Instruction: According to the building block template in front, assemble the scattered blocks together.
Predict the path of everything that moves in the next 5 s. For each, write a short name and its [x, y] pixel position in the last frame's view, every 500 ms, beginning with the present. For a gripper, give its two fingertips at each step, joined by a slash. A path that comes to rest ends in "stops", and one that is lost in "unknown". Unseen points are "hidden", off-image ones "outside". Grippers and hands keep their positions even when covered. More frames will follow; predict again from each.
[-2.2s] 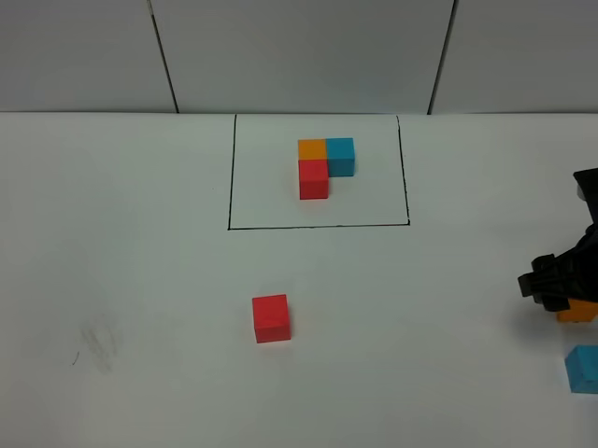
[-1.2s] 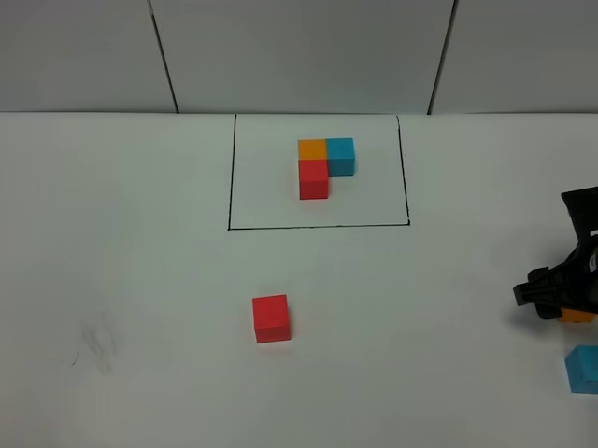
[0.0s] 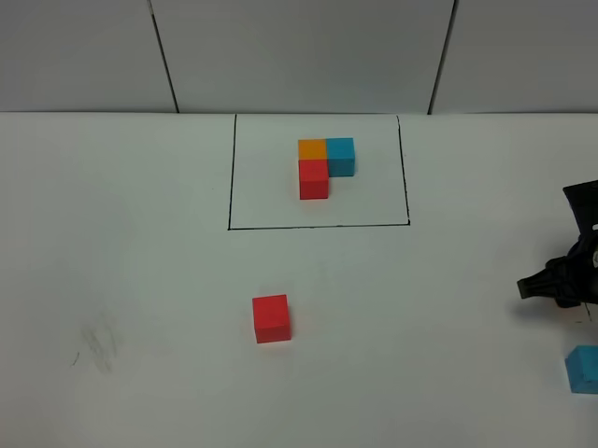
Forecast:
orange cube: hidden hidden [593, 156] [510, 161] [461, 169] [410, 139] [354, 136] [314, 163] [287, 193] [261, 222] [257, 241]
black robot gripper: [567, 303]/[558, 268] [591, 240]/[585, 205] [595, 172]/[596, 145] [495, 181]/[523, 148] [449, 190]/[472, 156] [401, 161]/[420, 128] [346, 156]/[363, 124] [309, 182]/[322, 150] [284, 211]/[294, 178] [260, 240]/[266, 205] [255, 259]/[261, 224]

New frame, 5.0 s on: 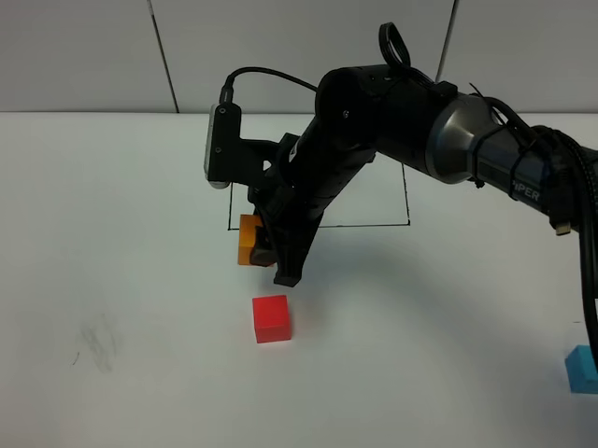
orange cube: [257, 240] [255, 254] [253, 258] [253, 262] [258, 269] [262, 256] [265, 243] [270, 237] hidden hidden hidden
black robot gripper: [255, 258]/[261, 223] [254, 271]/[259, 237] [252, 275]/[257, 241] [256, 279]/[253, 246] [269, 285]/[249, 253] [276, 268]/[249, 245] [283, 252]/[248, 236] [290, 246]/[253, 235] [290, 262]/[254, 254] [287, 275]/[250, 269] [285, 285]/[249, 279]

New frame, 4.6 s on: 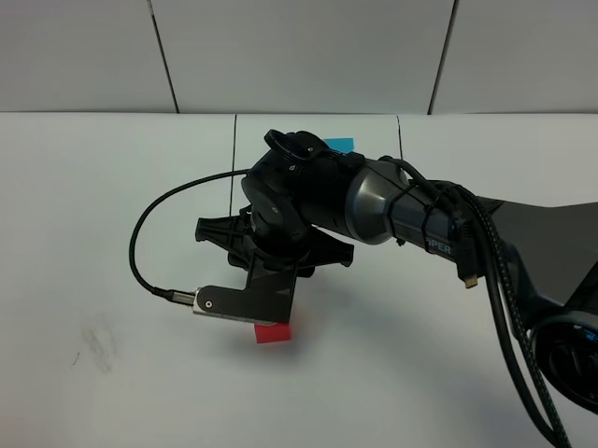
red cube: [271, 318] [271, 320] [271, 327] [271, 328] [270, 330] [270, 330] [270, 330] [270, 329] stops
black robot gripper: [286, 279]/[249, 273] [285, 288]/[249, 282] [287, 298]/[250, 292] [288, 300]/[252, 295] [289, 302]/[253, 298] [290, 303]/[253, 299] [290, 303]/[253, 299] [289, 303]/[252, 299] [288, 303]/[251, 299] [296, 303]/[238, 291] [309, 302]/[217, 279]

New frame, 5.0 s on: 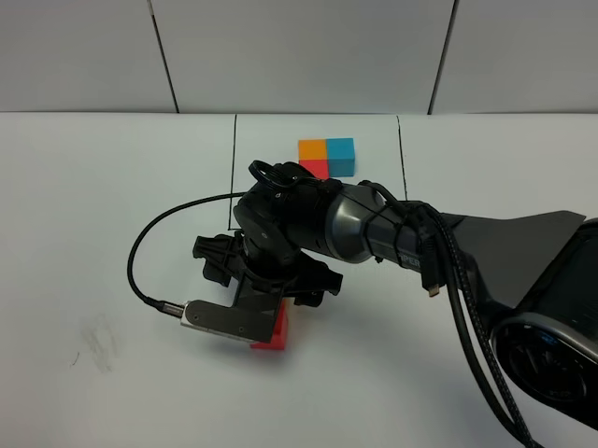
black robot gripper: [309, 302]/[217, 279] [312, 276]/[216, 244] [292, 264]/[250, 228] [305, 256]/[310, 216] [369, 237]/[371, 194] [446, 215]/[433, 178] [523, 214]/[497, 179] [587, 291]/[561, 248] [591, 355]/[571, 308] [583, 374]/[566, 326] [575, 380]/[562, 332]

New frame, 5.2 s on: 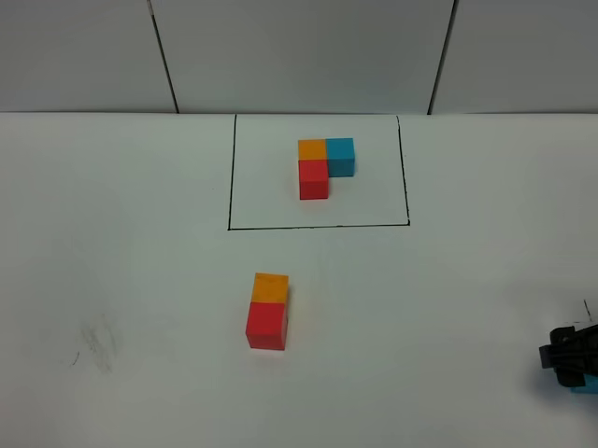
blue cube: [586, 369] hidden [573, 365] [566, 358] [566, 351] [579, 299] [559, 272] [520, 290] [464, 266] [404, 248] [372, 273]
black robot gripper: [574, 383]/[562, 334] [563, 398]/[551, 352] [568, 401]/[557, 359] [569, 395]/[556, 355] [572, 390]/[558, 350] [586, 345]/[570, 304] [554, 300]/[574, 262] [524, 322]/[537, 276] [470, 298]/[479, 254] [412, 279]/[418, 239] [381, 301]/[385, 262]

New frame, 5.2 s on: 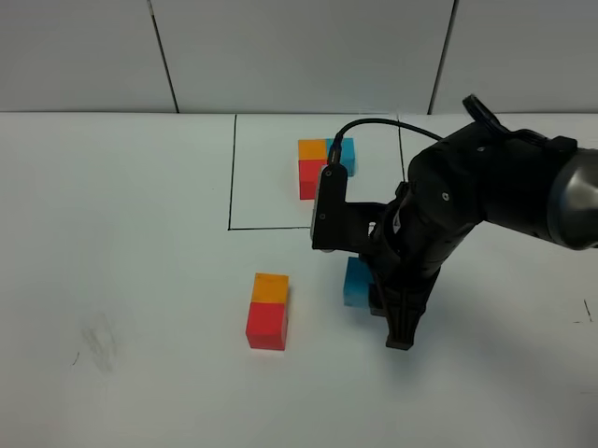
blue cube: [363, 283] [339, 292] [325, 290] [314, 285] [307, 280] [305, 282] [305, 287] [304, 290] [299, 286] stops
black robot gripper: [372, 310]/[376, 271] [349, 317]/[351, 279] [334, 315]/[337, 278] [323, 309]/[326, 273] [316, 305]/[319, 268] [313, 306]/[316, 269] [313, 309]/[316, 274] [313, 312]/[316, 276] [307, 307]/[310, 272] stops

